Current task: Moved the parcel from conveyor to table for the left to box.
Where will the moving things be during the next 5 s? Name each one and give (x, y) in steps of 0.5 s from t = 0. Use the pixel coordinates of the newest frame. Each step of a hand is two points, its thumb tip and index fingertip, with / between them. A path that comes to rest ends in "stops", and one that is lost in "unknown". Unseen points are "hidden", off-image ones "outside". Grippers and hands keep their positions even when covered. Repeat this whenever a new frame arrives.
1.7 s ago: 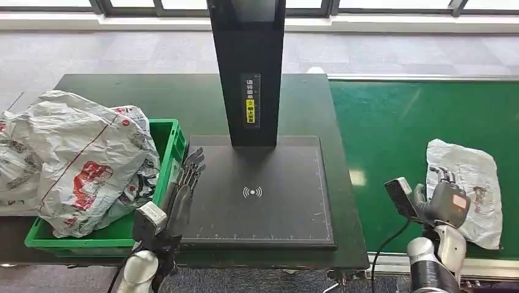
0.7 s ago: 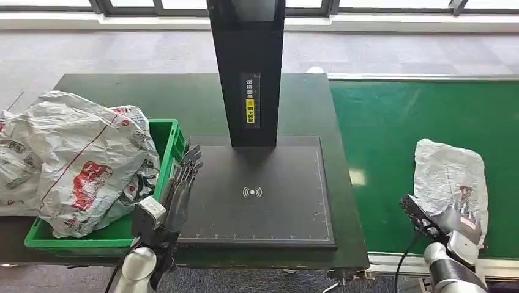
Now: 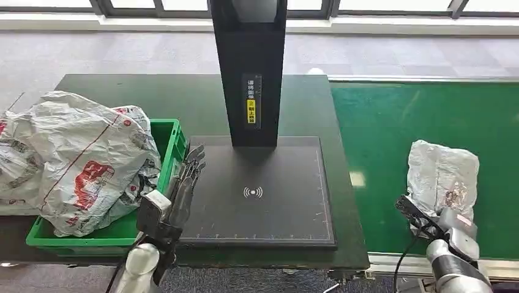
crumpled white plastic parcel: (442, 190) (433, 185) (422, 183) (407, 187) (393, 190) (387, 192) (386, 191) (383, 189) (379, 188) (371, 186) (357, 185)
right robot hand: (425, 217)/(444, 206) (417, 204)/(433, 195) (391, 192)/(405, 183) (340, 182)/(354, 172) (289, 172)/(303, 161) (299, 168)/(314, 159) (350, 170)/(365, 161) (358, 198)/(371, 187) (354, 207)/(365, 196) (352, 208)/(363, 195) (340, 203)/(349, 189)

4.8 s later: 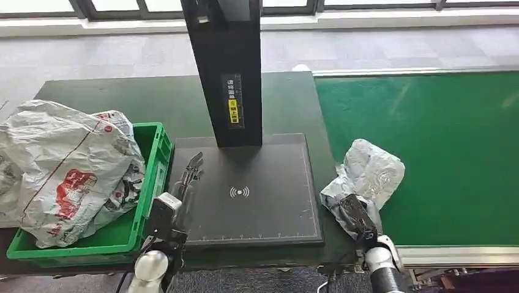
crumpled white plastic parcel: (362, 185) (348, 185) (334, 185) (323, 185) (323, 185) (323, 185) (313, 187) (302, 190) (289, 194) (265, 198) (252, 200)
left robot hand: (176, 185)/(201, 152) (179, 181)/(205, 149) (182, 177)/(208, 146) (185, 175)/(211, 145) (181, 185)/(207, 153) (178, 187)/(203, 155) (179, 185)/(204, 153) (180, 182)/(205, 151) (182, 177)/(208, 147) (199, 165)/(226, 137) (202, 161)/(229, 131)
right robot hand: (346, 208)/(357, 194) (332, 195)/(337, 181) (317, 183)/(318, 167) (301, 172)/(305, 151) (318, 193)/(332, 173) (311, 197)/(324, 179) (305, 198)/(316, 183) (299, 199)/(309, 186) (289, 198)/(298, 186) (265, 185)/(272, 175) (242, 171)/(247, 153)

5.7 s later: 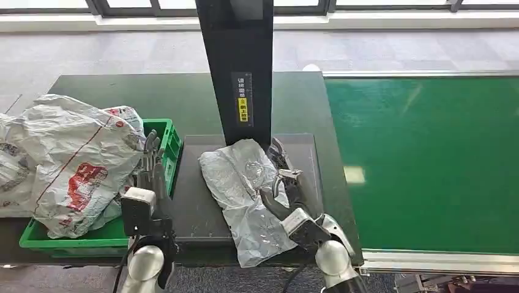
crumpled white plastic parcel: (251, 201) (251, 201) (251, 201) (251, 201) (251, 198) (235, 192) (209, 183) (160, 171) (111, 159) (70, 147) (60, 135)
left robot hand: (136, 174)/(153, 131) (147, 174)/(159, 134) (205, 193)/(204, 153) (246, 228)/(247, 190) (250, 241)/(259, 213) (241, 229)/(244, 207) (223, 211)/(217, 191) (177, 197)/(161, 183) (131, 183)/(106, 176) (94, 167)/(63, 162) (94, 142)/(73, 124)
right robot hand: (262, 191)/(272, 142) (292, 201)/(312, 135) (300, 204)/(321, 134) (306, 206)/(327, 134) (305, 208)/(326, 135) (302, 212)/(321, 137) (298, 215)/(316, 140) (300, 214)/(320, 138) (302, 212)/(323, 135) (302, 211)/(324, 133) (296, 209)/(316, 131)

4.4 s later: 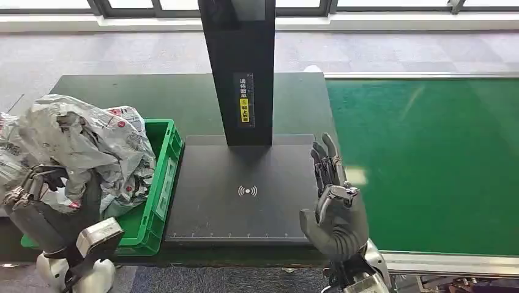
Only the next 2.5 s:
crumpled white plastic parcel: (71, 150) (62, 137) (60, 133) (67, 141) (71, 144) (74, 145)
left robot hand: (94, 172)/(62, 170) (94, 147)/(71, 132) (104, 134)/(88, 113) (116, 130)/(91, 108) (110, 124)/(71, 98) (91, 138)/(47, 113)
right robot hand: (303, 211)/(326, 134) (297, 209)/(317, 131) (293, 207)/(311, 129) (293, 208)/(311, 130) (294, 213)/(312, 136) (295, 216)/(314, 140)

